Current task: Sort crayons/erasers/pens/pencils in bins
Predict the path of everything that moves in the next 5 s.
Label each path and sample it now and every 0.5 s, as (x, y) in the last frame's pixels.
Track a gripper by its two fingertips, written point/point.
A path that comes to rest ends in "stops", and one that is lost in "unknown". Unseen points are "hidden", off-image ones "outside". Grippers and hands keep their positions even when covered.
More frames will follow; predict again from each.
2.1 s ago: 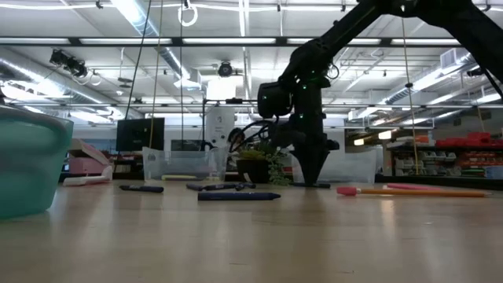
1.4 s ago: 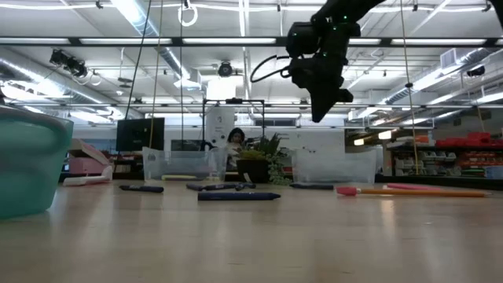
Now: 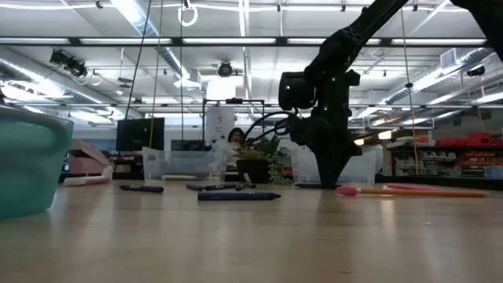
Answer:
dark pen: (318, 186) (319, 186) (319, 186) (319, 186) (319, 186) (319, 184) (318, 179) (322, 180) (325, 180) stops
robot's right gripper: (324, 184)/(328, 186) (318, 165)/(322, 167) (330, 179)/(330, 179) (325, 176)/(327, 174) (332, 188)/(334, 187) (337, 193)/(337, 193) (315, 166)/(316, 166) (325, 123)/(325, 123) (338, 131)/(339, 131) (330, 128)/(334, 129) (327, 116)/(338, 121)

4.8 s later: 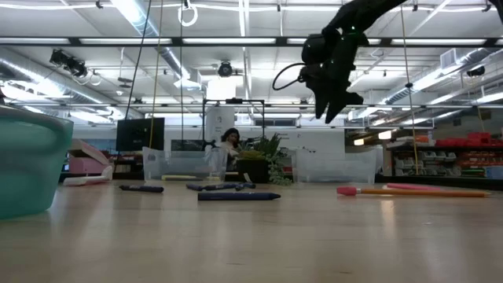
robot's right gripper: (317, 118)/(326, 123) (375, 128)/(385, 130) (418, 166)/(436, 166) (393, 183)/(411, 184) (407, 179)/(426, 180) (408, 179)/(428, 180) (397, 171)/(408, 175) (397, 168)/(386, 168) (382, 176)/(374, 176) (407, 197)/(399, 195) (405, 196)/(404, 196)

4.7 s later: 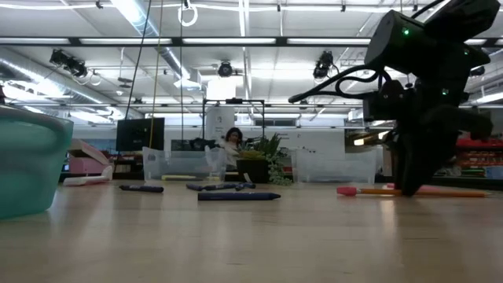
orange pencil with pink eraser cap: (413, 192) (412, 192) (410, 193) (410, 193) (410, 193) (402, 184) (384, 158) (341, 130) (291, 123) (300, 129) (314, 132)
robot's right gripper: (407, 196)/(400, 195) (399, 191)/(398, 191) (376, 166)/(375, 166) (352, 159)/(353, 163) (339, 195)/(338, 194) (334, 198)/(334, 198) (320, 145)/(320, 145) (294, 119)/(295, 120) (252, 111)/(253, 112) (266, 116)/(267, 116) (291, 126)/(292, 127)

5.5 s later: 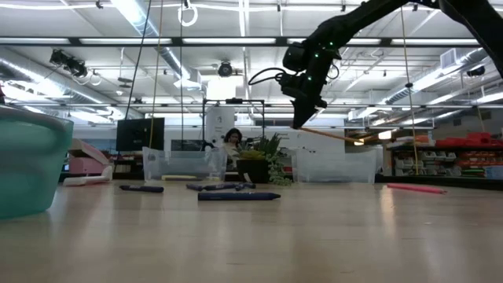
orange pencil with pink eraser cap: (329, 134) (333, 139) (333, 141) (333, 152) (333, 171) stops
robot's right gripper: (295, 128)/(296, 128) (303, 136)/(304, 136) (297, 134)/(298, 134) (295, 133)/(296, 133) (303, 135)/(306, 136) (353, 126)/(361, 128) (378, 146)/(392, 148) (389, 172)/(402, 171) (396, 186)/(409, 185) (395, 189)/(405, 189) (398, 191)/(401, 191)

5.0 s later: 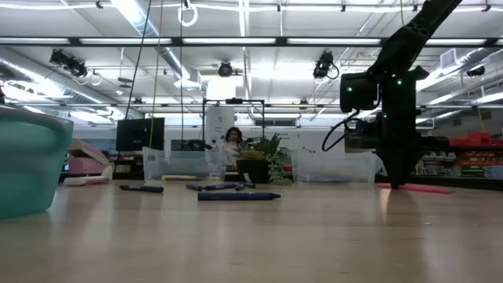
pink pen: (415, 188) (374, 169) (321, 160) (335, 173) stops
robot's left gripper: outside outside outside outside outside outside (149, 19)/(144, 6) (134, 111)/(117, 104) (134, 158)/(115, 157) (131, 180)/(111, 182) (128, 190)/(108, 191)
robot's right gripper: (398, 191)/(401, 191) (347, 148)/(349, 148) (310, 113)/(310, 113) (304, 129)/(305, 129) (268, 97)/(272, 101) (267, 79)/(276, 89) (307, 8)/(311, 22) outside outside outside/(346, 3) outside/(343, 5)

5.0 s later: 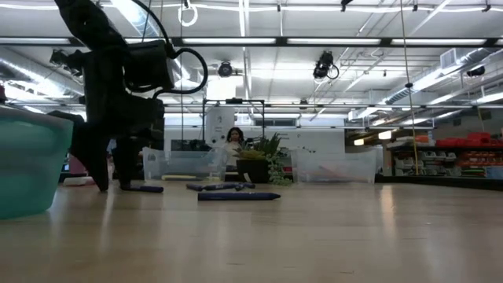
dark blue crayon: (141, 188) (142, 188) (142, 188) (145, 188) (157, 179) (200, 181) (251, 187) (261, 188) stops
robot's left gripper: (128, 190)/(108, 191) (140, 189)/(122, 189) (140, 190)/(127, 190) (133, 192)/(131, 192) (137, 188)/(136, 188) (221, 114)/(221, 114) (242, 73)/(242, 72) (201, 19)/(201, 19) outside outside outside
robot's right gripper: outside/(343, 5) outside/(341, 5) outside/(341, 5) outside/(339, 7) outside/(339, 7) outside/(340, 9) outside (294, 45)/(298, 56) (271, 140)/(268, 143) (282, 180)/(278, 179) (279, 181)/(274, 180)

